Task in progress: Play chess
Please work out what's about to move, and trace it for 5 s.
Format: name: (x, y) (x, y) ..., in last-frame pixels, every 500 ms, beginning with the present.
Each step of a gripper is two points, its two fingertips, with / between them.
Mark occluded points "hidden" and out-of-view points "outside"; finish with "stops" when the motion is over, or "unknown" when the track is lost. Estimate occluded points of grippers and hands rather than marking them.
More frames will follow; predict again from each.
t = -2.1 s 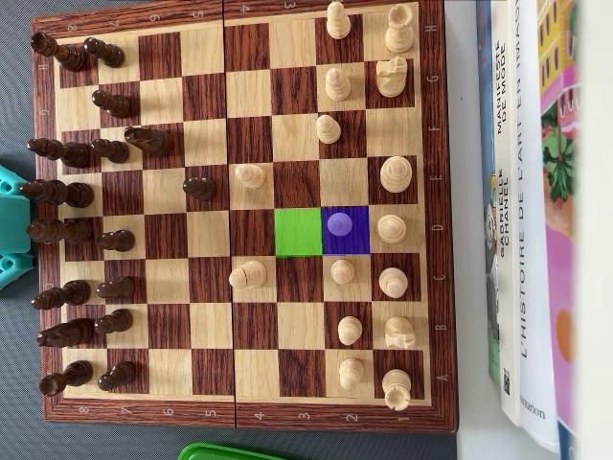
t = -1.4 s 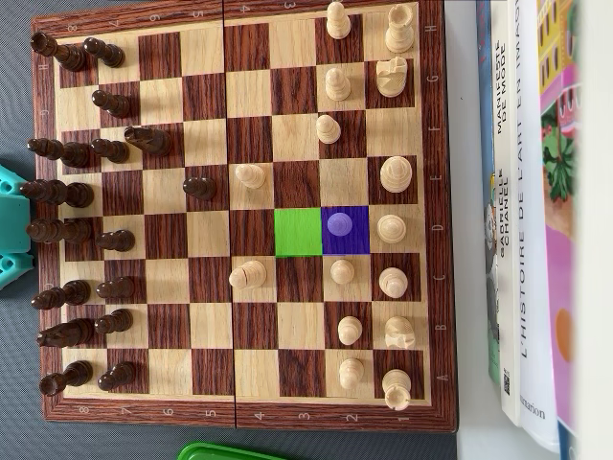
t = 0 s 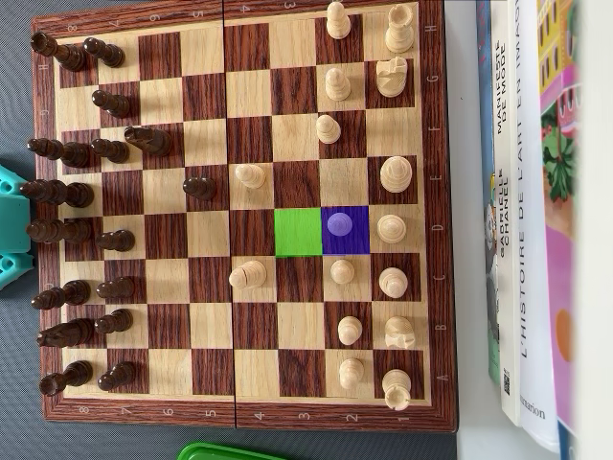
gripper: outside outside outside (175, 135)/(175, 193) (249, 184)/(250, 216) (257, 203)/(258, 230) (309, 206)/(310, 231) (325, 213)/(325, 236) (327, 214)/(327, 236) (339, 206)/(339, 228) (339, 206)/(339, 228)

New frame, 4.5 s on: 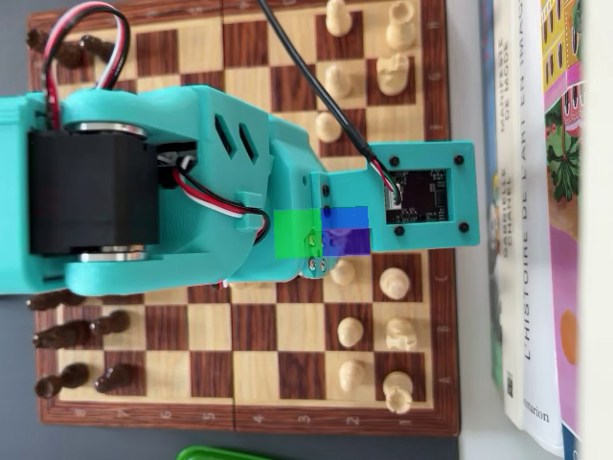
gripper: (339, 206)/(339, 228) (339, 206)/(339, 228) (344, 208)/(344, 229) (347, 211)/(346, 233) (347, 211)/(346, 233) (346, 212)/(346, 217) (347, 212)/(347, 217) (317, 211)/(317, 217) (289, 211)/(289, 217) (294, 212)/(294, 217) (294, 219)/(294, 225)

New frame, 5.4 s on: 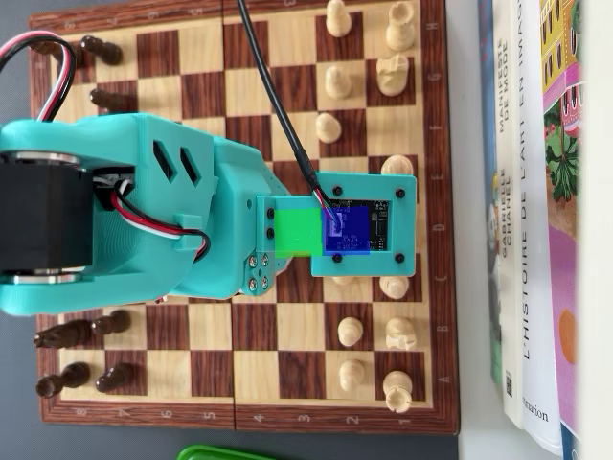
gripper: (294, 219)/(294, 225) (290, 220)/(289, 225) (290, 219)/(289, 229) (290, 219)/(289, 230) (292, 219)/(291, 230) (282, 211)/(281, 226) (184, 202)/(183, 221) (137, 180)/(137, 202) (51, 155)/(53, 179) outside outside

